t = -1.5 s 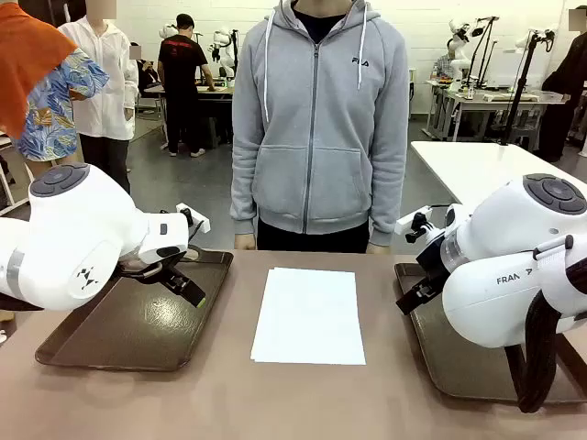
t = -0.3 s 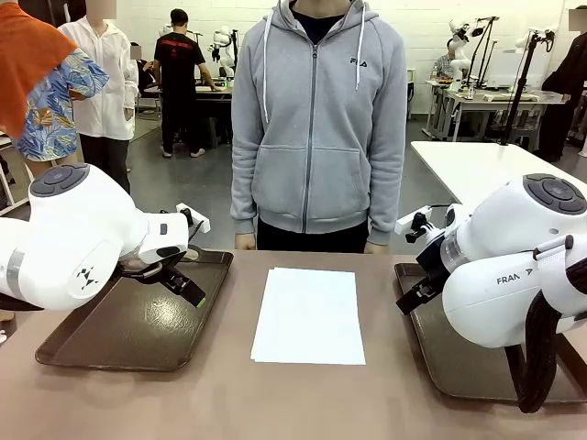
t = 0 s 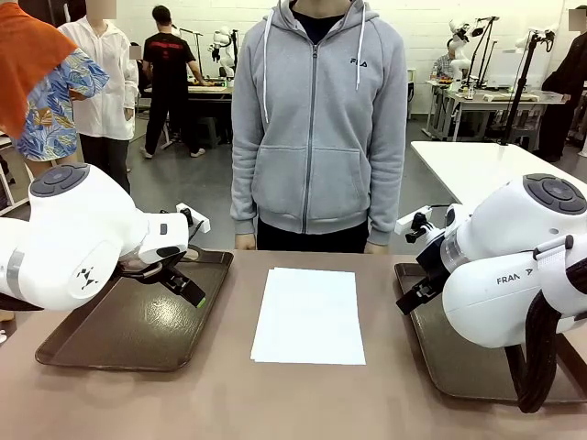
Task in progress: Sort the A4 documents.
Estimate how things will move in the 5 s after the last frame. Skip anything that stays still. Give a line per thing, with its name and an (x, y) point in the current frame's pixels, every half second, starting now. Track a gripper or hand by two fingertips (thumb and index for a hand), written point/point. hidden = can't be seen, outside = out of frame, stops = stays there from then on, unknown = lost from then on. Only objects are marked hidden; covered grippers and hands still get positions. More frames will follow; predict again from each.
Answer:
hand on the left: (251, 254)/(245, 258) (251, 254)/(245, 258) (251, 253)/(245, 258) (251, 253)/(245, 257) (251, 252)/(245, 257) (251, 252)/(245, 257) (251, 252)/(245, 257) (251, 252)/(245, 257) (251, 252)/(245, 257) (261, 243)/(254, 248) (283, 259)/(255, 271)
hand on the right: (367, 258)/(373, 264) (367, 258)/(373, 264) (367, 258)/(373, 263) (367, 257)/(373, 263) (366, 257)/(373, 262) (366, 257)/(372, 262) (366, 257)/(372, 262) (366, 257)/(372, 262) (365, 257)/(371, 262) (353, 243)/(360, 247) (342, 269)/(357, 285)
robot's left gripper: (201, 305)/(172, 284) (196, 290)/(165, 271) (168, 251)/(136, 241) (142, 224)/(114, 216) (122, 238)/(92, 234) (113, 236)/(82, 233) stops
robot's right gripper: (431, 290)/(399, 310) (459, 254)/(423, 272) (515, 212)/(476, 221) (549, 204)/(521, 211) (552, 203)/(526, 210) (545, 212)/(519, 219) (541, 218)/(515, 225) (546, 220)/(520, 227) stops

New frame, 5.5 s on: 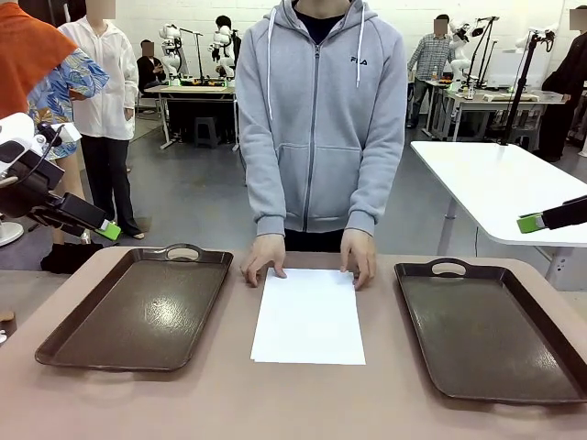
white paper sheet: (308, 313) (293, 305) (289, 293) (305, 264) (320, 234) (321, 219) (313, 212) (307, 208) stops
hand on the left: (284, 277)/(255, 285) (271, 272)/(247, 282) (266, 254)/(254, 257) (276, 231)/(265, 237) (285, 209)/(275, 217) (284, 200)/(274, 207) (275, 199)/(264, 204) (269, 199)/(258, 202) stops
hand on the right: (343, 270)/(357, 288) (340, 269)/(353, 284) (343, 262)/(346, 277) (351, 243)/(359, 254) (360, 223)/(373, 231) (377, 214)/(395, 222) (401, 212)/(423, 222) (432, 219)/(459, 233) (481, 257)/(512, 278) stops

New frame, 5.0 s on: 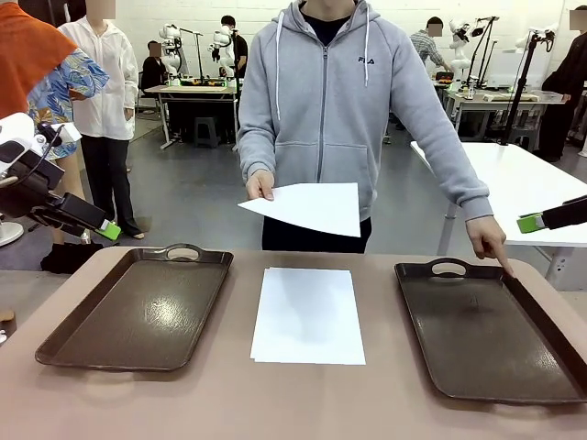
robot's right gripper: (547, 220)/(520, 226) (547, 220)/(520, 226) (535, 229)/(510, 234) (473, 225)/(451, 215) (410, 220)/(392, 197) (378, 226)/(365, 197) (354, 236)/(344, 204) (346, 232)/(339, 197) (343, 225)/(340, 202) (340, 215)/(340, 210) (341, 213)/(341, 213)

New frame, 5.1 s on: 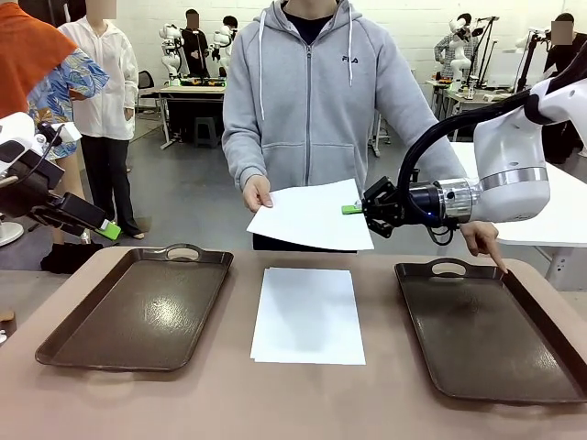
white paper sheet: (312, 214) (315, 225) (339, 234) (332, 234) (362, 233) (419, 242) (444, 269) (466, 293) (470, 308) (474, 322) (478, 317)
hand on the left: (271, 206)/(260, 211) (265, 212)/(259, 222) (262, 243)/(254, 248) (249, 248)/(242, 252) stops
hand on the right: (475, 254)/(506, 272) (472, 255)/(502, 275) (469, 257)/(500, 278) (466, 257)/(496, 276) (466, 257)/(495, 275) (466, 257)/(495, 275) (468, 256)/(497, 274) (471, 252)/(502, 270) (473, 250)/(503, 269) stops
robot's right gripper: (341, 213)/(341, 213) (341, 213)/(341, 212) (341, 213)/(341, 212) (341, 213)/(341, 212) (358, 197)/(358, 197) (447, 205)/(447, 205) (458, 244)/(458, 244) (480, 268)/(480, 267) (496, 301)/(496, 300) (497, 302)/(497, 302) (500, 295)/(500, 295)

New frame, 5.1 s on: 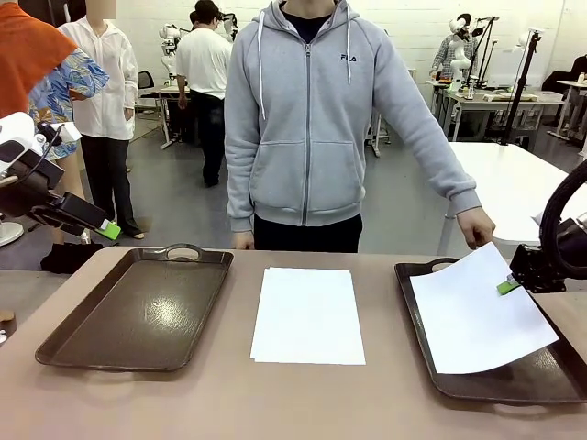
white paper sheet: (479, 315) (482, 319) (482, 316) (483, 320) (483, 324) stops
hand on the right: (473, 247)/(504, 266) (473, 247)/(504, 264) (475, 246)/(506, 262) (438, 243)/(461, 255) (401, 240)/(416, 247) (364, 236)/(371, 239) (358, 249)/(365, 253) stops
robot's right gripper: (501, 295)/(501, 294) (505, 301)/(505, 301) (505, 297)/(504, 297) (507, 303)/(495, 295) (526, 306)/(500, 289) (541, 301)/(507, 281) (542, 300)/(507, 281) (542, 300)/(507, 281) (542, 300)/(507, 281) (542, 300)/(507, 281) (521, 281)/(491, 261)

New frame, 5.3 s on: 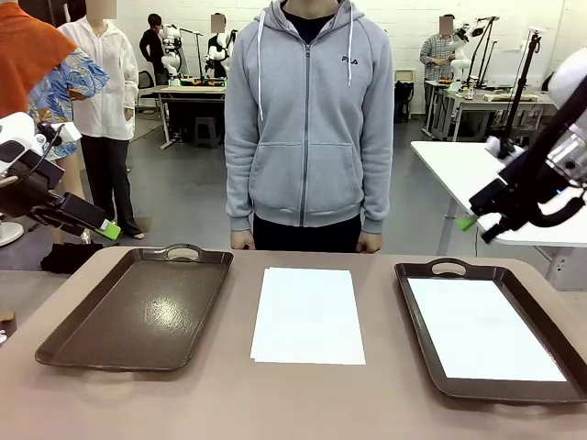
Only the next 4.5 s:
white paper sheet: (306, 313) (306, 313) (306, 313) (306, 313) (306, 313) (306, 313) (300, 309) (290, 302) (293, 276) (302, 245)
white paper sheet: (306, 313) (306, 313) (306, 313) (306, 313) (306, 313) (306, 313) (302, 311) (292, 306) stops
hand on the left: (252, 249)/(244, 254) (252, 249)/(244, 254) (253, 250)/(245, 255) (252, 251)/(245, 255) (266, 243)/(255, 252) (278, 260)/(251, 269) (277, 272)/(251, 278) (263, 258)/(251, 263) (259, 232)/(252, 240) (264, 211)/(256, 216)
hand on the right: (358, 250)/(365, 254) (358, 250)/(365, 254) (359, 251)/(366, 255) (360, 252)/(367, 256) (353, 248)/(359, 254) (345, 252)/(353, 265) (344, 264)/(358, 281) (343, 261)/(353, 276) (342, 247)/(349, 258) (344, 227)/(351, 237)
robot's right gripper: (487, 244)/(462, 231) (452, 211)/(435, 207) (439, 217)/(426, 216) stops

